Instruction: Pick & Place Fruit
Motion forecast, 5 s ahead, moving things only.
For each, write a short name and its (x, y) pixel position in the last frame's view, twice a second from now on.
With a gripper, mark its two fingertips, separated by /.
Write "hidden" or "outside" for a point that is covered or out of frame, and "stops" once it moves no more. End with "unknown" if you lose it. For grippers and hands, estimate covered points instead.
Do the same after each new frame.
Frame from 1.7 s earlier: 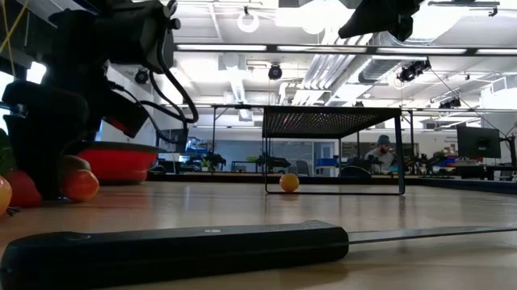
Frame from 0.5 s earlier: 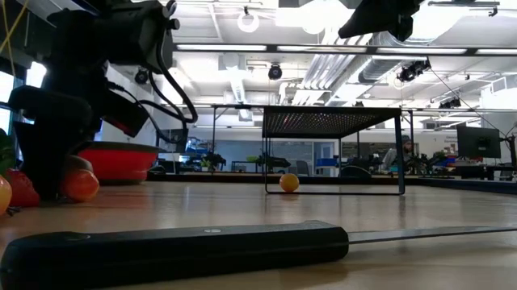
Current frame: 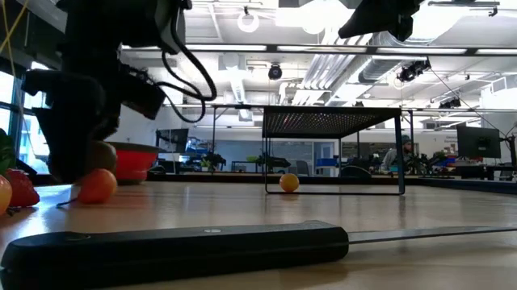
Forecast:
brown kiwi: (95, 159) (111, 133) (127, 106) (137, 89) (122, 110) (126, 129) hidden hidden hidden hidden hidden
robot's left gripper: (82, 183)/(71, 186) (116, 110)/(110, 116) (150, 80)/(154, 85) (137, 93)/(152, 99) (113, 113)/(130, 121) (117, 135)/(135, 142) (122, 136)/(141, 142) (123, 134)/(140, 142) (148, 111)/(155, 114) (163, 75)/(167, 73) (172, 59)/(176, 56)
robot's right gripper: (341, 35)/(341, 35) (341, 35)/(341, 35) (341, 35)/(341, 35) (341, 36)/(341, 36) (341, 36)/(341, 36) (341, 36)/(341, 36) (341, 36)/(341, 36) (342, 36)/(342, 36) (344, 39)/(344, 39) (353, 28)/(353, 28) (387, 6)/(387, 6)

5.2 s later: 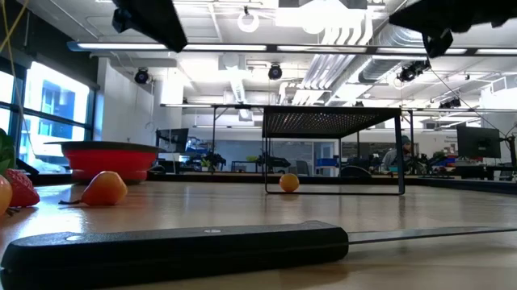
robot's left gripper: (182, 52)/(187, 48) (209, 33)/(211, 21) (204, 49)/(206, 36) (167, 81)/(177, 61) (145, 95)/(162, 73) (157, 92)/(165, 74) (155, 92)/(167, 74) (156, 102)/(170, 84) (123, 138)/(133, 133) (98, 149)/(119, 143) (95, 175)/(112, 179)
robot's right gripper: (390, 20)/(390, 20) (394, 36)/(394, 36) (395, 23)/(395, 23) (396, 26)/(395, 26) (396, 27)/(396, 27) (396, 27)/(396, 27) (396, 28)/(396, 28) (396, 31)/(396, 31) stops

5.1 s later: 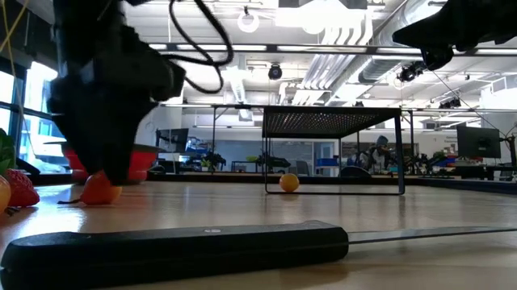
orange-red cherry with stem: (101, 188) (92, 188) (98, 188) (96, 188) (90, 189) (93, 189) (97, 189) stops
robot's left gripper: (98, 180)/(116, 184) (97, 190)/(116, 196) (96, 190)/(115, 197) (97, 190)/(112, 197) (91, 192)/(103, 199) (99, 190)/(106, 198) (101, 190)/(98, 199) (98, 210)/(94, 221) (95, 213)/(89, 226) stops

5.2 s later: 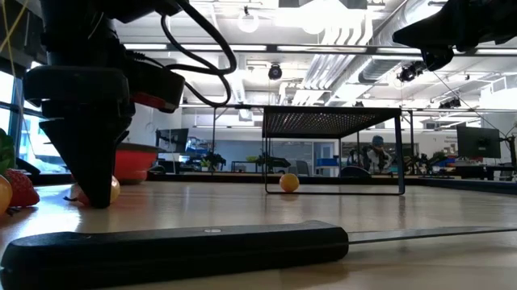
orange-red cherry with stem: (98, 188) (97, 188) (97, 188) (104, 177) (120, 151) (134, 131) (148, 111) (138, 118) (143, 122) (143, 122) hidden
robot's left gripper: (96, 215)/(91, 225) (97, 217)/(94, 225) (97, 217)/(97, 224) (104, 205)/(104, 210) (130, 151)/(131, 154) (162, 112)/(168, 117) (148, 114)/(155, 120) (133, 120)/(141, 125) (140, 123)/(148, 128) (140, 123)/(149, 128) (138, 123)/(152, 131)

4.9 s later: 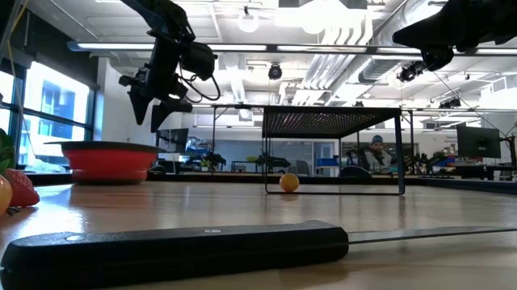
robot's left gripper: (139, 124)/(151, 131) (141, 122)/(156, 131) (168, 122)/(176, 128) (147, 119)/(151, 121) (139, 113)/(143, 114) (152, 112)/(156, 109) (140, 103)/(146, 96) (55, 75)/(67, 65) (4, 83)/(19, 77) outside/(6, 103) outside

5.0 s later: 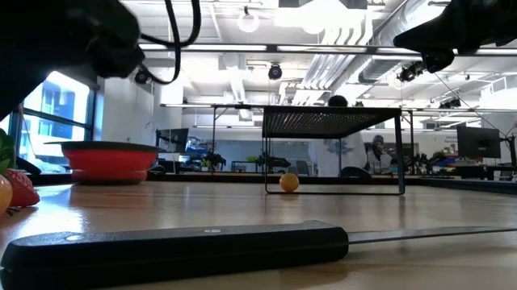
red strawberry: (17, 188) (17, 188) (17, 188) (17, 188) (17, 188) (17, 188) (39, 168) (62, 147) (84, 131) (107, 122) (129, 114)
robot's left gripper: outside outside outside outside outside outside outside outside (70, 120)/(70, 120) (108, 93)/(108, 93) (124, 102)/(124, 102)

